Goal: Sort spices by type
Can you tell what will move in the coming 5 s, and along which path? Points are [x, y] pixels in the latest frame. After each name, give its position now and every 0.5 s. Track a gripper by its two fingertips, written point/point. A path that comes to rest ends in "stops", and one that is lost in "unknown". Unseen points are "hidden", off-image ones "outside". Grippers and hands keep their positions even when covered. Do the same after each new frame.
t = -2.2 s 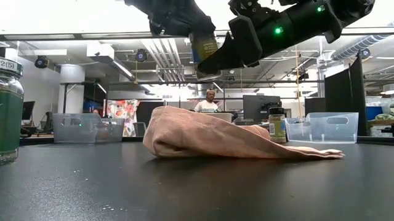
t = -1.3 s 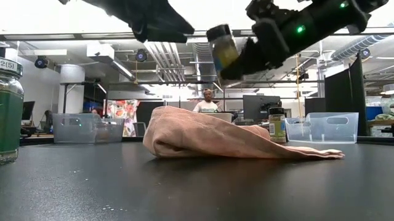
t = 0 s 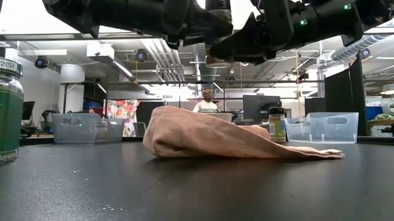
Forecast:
yellow-green label spice jar with black lid: [219, 32] [202, 53] [203, 50] [204, 49] [216, 52] [232, 56] [262, 69] [280, 83] [301, 93] [304, 104] [301, 114]
left gripper: [233, 29]/[217, 37] [215, 55]/[203, 55] [217, 50]/[205, 51] [217, 49]/[206, 50] [217, 50]/[208, 51] [216, 51]/[212, 53] [214, 53]/[211, 56] [211, 54]/[208, 57] [209, 54]/[207, 57] stops
right gripper: [209, 52]/[214, 55] [227, 69]/[233, 74] [200, 29]/[208, 36] [191, 22]/[201, 29] [202, 30]/[215, 35] [218, 40]/[233, 42] [249, 62]/[265, 58] [271, 74]/[286, 72] [292, 84]/[309, 82] [295, 96]/[312, 94] [293, 110]/[310, 108]

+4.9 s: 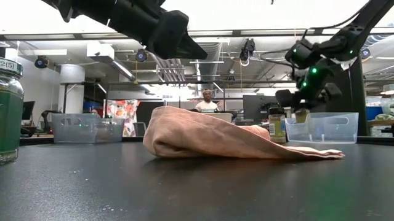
yellow-green label spice jar with black lid: [302, 113] [299, 121] stops
right gripper: [293, 109]/[310, 107] [291, 112]/[308, 111] [289, 113]/[310, 112] [287, 107]/[307, 107] [286, 99]/[304, 100] [276, 83]/[292, 85] [261, 67]/[272, 71] [260, 68]/[266, 73] [262, 73]/[266, 78] [263, 76]/[266, 79] [260, 45]/[264, 47]

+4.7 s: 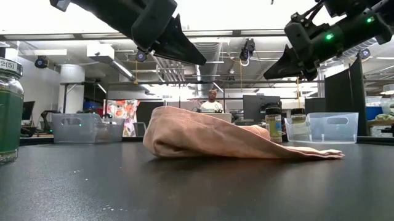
left gripper: [206, 61]/[204, 64] [208, 58]/[205, 63] [205, 46]/[193, 54] outside outside outside outside outside outside [82, 18]/[76, 19] [126, 38]/[118, 41]
right gripper: [263, 76]/[267, 79] [257, 24]/[262, 26] [259, 64]/[261, 67] [258, 64]/[260, 68] [257, 65]/[259, 68] [256, 66]/[259, 69] [255, 54]/[257, 57] [258, 46]/[261, 48] [268, 43]/[271, 45] [278, 44]/[282, 46] [276, 62]/[280, 63]

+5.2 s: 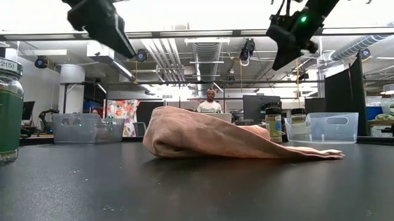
left gripper: [135, 55]/[130, 58] [127, 34]/[125, 43] [122, 42]/[119, 48] [117, 49]/[113, 53] [111, 56]/[108, 58] [65, 58]/[62, 60] [43, 30]/[36, 31] [28, 13]/[20, 14] [23, 12]/[14, 13] [19, 18]/[9, 18] [21, 45]/[8, 46]
right gripper: [272, 68]/[275, 70] [289, 85]/[292, 87] [314, 81]/[317, 81] [339, 76]/[343, 76] [364, 72]/[368, 71] [347, 79]/[351, 79] [333, 80]/[337, 80] [322, 80]/[326, 80] [318, 80]/[322, 80] [314, 79]/[318, 80] [307, 78]/[311, 79]

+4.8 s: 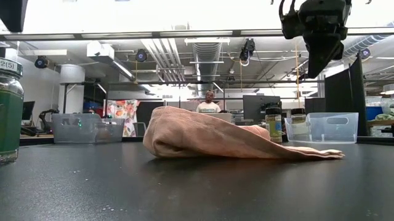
dark green label spice jar with silver lid: [5, 110] [5, 110] [5, 110] [5, 110] [5, 110] [29, 67] [105, 43] [179, 40] [201, 78] [205, 96] [205, 105]
left gripper: [22, 31]/[12, 32] [20, 66]/[1, 66] [24, 84]/[0, 79] [23, 89]/[0, 82] [15, 77]/[0, 71] [37, 37]/[11, 31] [110, 20]/[93, 19] [180, 23]/[172, 27] [201, 67]/[196, 68] [206, 85]/[203, 83] [206, 94]/[203, 92]
right gripper: [308, 77]/[313, 79] [305, 78]/[310, 79] [304, 78]/[308, 79] [303, 78]/[307, 79] [302, 78]/[306, 79] [297, 77]/[301, 79] [303, 79]/[307, 80] [308, 80]/[313, 81] stops

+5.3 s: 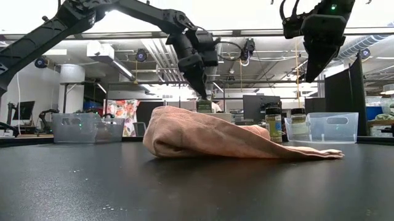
dark green label spice jar with silver lid: [204, 110] [204, 119] hidden hidden hidden hidden hidden hidden hidden hidden hidden
left gripper: [206, 99]/[203, 98] [206, 108]/[203, 106] [208, 113]/[205, 111] [209, 115]/[206, 112] [210, 115]/[205, 112] [207, 107]/[203, 104] [203, 95]/[200, 93] [199, 83]/[196, 82] [189, 57]/[186, 59] [159, 30]/[157, 39] [135, 12]/[131, 21]
right gripper: [306, 82]/[310, 82] [306, 82]/[310, 82] [305, 82]/[310, 82] [304, 81]/[309, 82] [303, 81]/[308, 82] [304, 83]/[309, 84] [306, 87]/[310, 88] [307, 90]/[311, 91] [295, 87]/[299, 89] [287, 86]/[291, 88] [269, 76]/[272, 79]

